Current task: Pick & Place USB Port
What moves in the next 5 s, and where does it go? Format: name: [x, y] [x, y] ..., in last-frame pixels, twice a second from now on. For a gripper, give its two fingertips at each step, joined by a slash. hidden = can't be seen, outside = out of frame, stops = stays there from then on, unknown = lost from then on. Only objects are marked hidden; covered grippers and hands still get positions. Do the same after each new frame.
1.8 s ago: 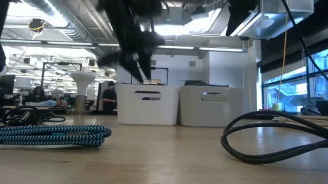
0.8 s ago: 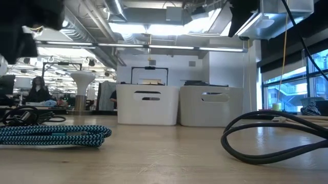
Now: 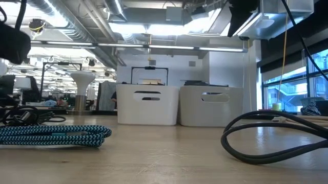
pale pink coiled cable: hidden hidden hidden [36, 82] [103, 27] [137, 44] [170, 61] [174, 82] hidden hidden hidden
small black coiled cable: [31, 117] [29, 117] [41, 118] [60, 119] stops
robot's left gripper: outside outside outside outside [108, 16]/[108, 16] [150, 22]/[150, 22] [170, 54]/[170, 54] [175, 76]/[175, 76] [173, 95]/[173, 95] [174, 91]/[175, 89] [170, 71]/[171, 66]

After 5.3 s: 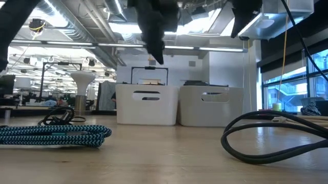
robot's left gripper: [161, 63]/[160, 60] [99, 65]/[95, 61] [96, 52]/[91, 44] [109, 64]/[104, 59] [112, 57]/[106, 50] [108, 59]/[102, 52] [85, 63]/[74, 54] [76, 59]/[62, 51] [76, 59]/[63, 51] [82, 61]/[69, 54] [80, 72]/[67, 66]
robot's right gripper: [232, 38]/[233, 36] [242, 37]/[242, 35] [234, 35]/[234, 33] [234, 35]/[234, 33] [234, 35]/[234, 33] [234, 35]/[234, 33] [234, 35]/[234, 33] [233, 35]/[234, 33] [233, 35]/[234, 33] [233, 35]/[234, 33] [239, 35]/[239, 37]

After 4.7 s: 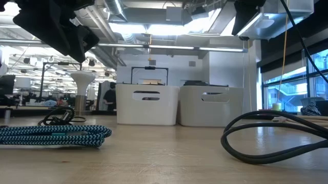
thick black looped cable: [284, 137] [284, 137] [284, 137] [284, 137] [284, 137] [284, 137] [284, 137] [282, 136] [251, 47] [194, 54] [193, 58]
robot's left gripper: [82, 61]/[69, 54] [78, 80]/[65, 76] [78, 83]/[64, 79] [82, 83]/[70, 81] [81, 85]/[69, 84] [90, 83]/[80, 84] [92, 80]/[83, 79] [88, 81]/[79, 79] [90, 80]/[81, 77] [91, 79]/[82, 77] [99, 75]/[92, 73]
robot's right gripper: [233, 35]/[234, 33] [255, 47]/[252, 48] [317, 14]/[290, 56] outside outside outside/[321, 138] outside/[305, 142] outside [220, 50]/[218, 54] [186, 55]/[187, 56] [186, 61]/[187, 62]

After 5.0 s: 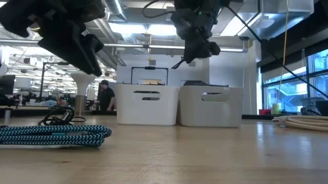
thick black looped cable: [193, 58] [209, 90] hidden hidden hidden hidden hidden hidden hidden hidden hidden
beige coiled cable: [305, 123] [305, 123] [305, 123] [305, 123] [305, 123] [305, 123] [305, 123] [305, 123] [294, 107] [255, 77] [197, 50]
robot's left gripper: [99, 75]/[92, 73] [110, 65]/[104, 62] [111, 65]/[105, 62] [111, 65]/[105, 62] [112, 65]/[106, 62] [113, 65]/[108, 62] [113, 65]/[108, 62] [113, 65]/[108, 62] [113, 65]/[108, 62] [115, 64]/[111, 62] [121, 59]/[118, 58]
robot's right gripper: [186, 61]/[187, 62] [204, 97]/[205, 98] [199, 110]/[200, 111] [199, 85]/[207, 90] [249, 51]/[257, 55] [306, 102]/[310, 106] [315, 127]/[321, 129] [314, 130]/[320, 132] [304, 127]/[305, 127] [237, 46]/[237, 46] [186, 43]/[187, 44]

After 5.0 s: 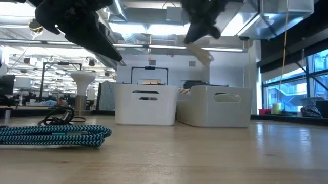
beige coiled cable: [197, 50] [190, 63] [183, 77] [177, 90] stops
robot's left gripper: [121, 59]/[118, 58] [120, 59]/[118, 58] [120, 60]/[117, 58] [120, 60]/[117, 58] [120, 60]/[117, 58] [112, 63]/[108, 59] [34, 73]/[12, 63] [33, 111]/[8, 115] [68, 97]/[51, 102] [65, 100]/[46, 103] outside
robot's right gripper: [186, 43]/[187, 44] [172, 71]/[172, 71] [168, 86]/[168, 86] [167, 90]/[168, 90] [168, 80]/[172, 79] [183, 46]/[187, 46] [184, 24]/[187, 26] [186, 10]/[188, 15] outside outside/[244, 9] [266, 1]/[256, 17]

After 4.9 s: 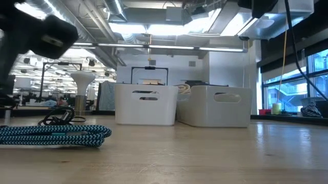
blue braided cable: [52, 136] [54, 134] [79, 74] [120, 47] [143, 72] [145, 90] hidden hidden hidden hidden hidden
robot's left gripper: [6, 77]/outside outside outside [124, 34]/[123, 34] [135, 61]/[134, 61] [141, 87]/[140, 87] [143, 91]/[136, 91] [125, 64]/[119, 63] [79, 86]/[72, 86] [76, 89]/[68, 88] [75, 89]/[61, 92]
robot's right gripper: [267, 1]/[257, 18] [262, 2]/[253, 18] [261, 1]/[251, 17] [259, 1]/[250, 17] [253, 5]/[243, 18] [256, 8]/[246, 19] [252, 11]/[243, 21] [260, 19]/[252, 26] [265, 12]/[257, 21] [237, 24]/[234, 30] [238, 24]/[234, 30]

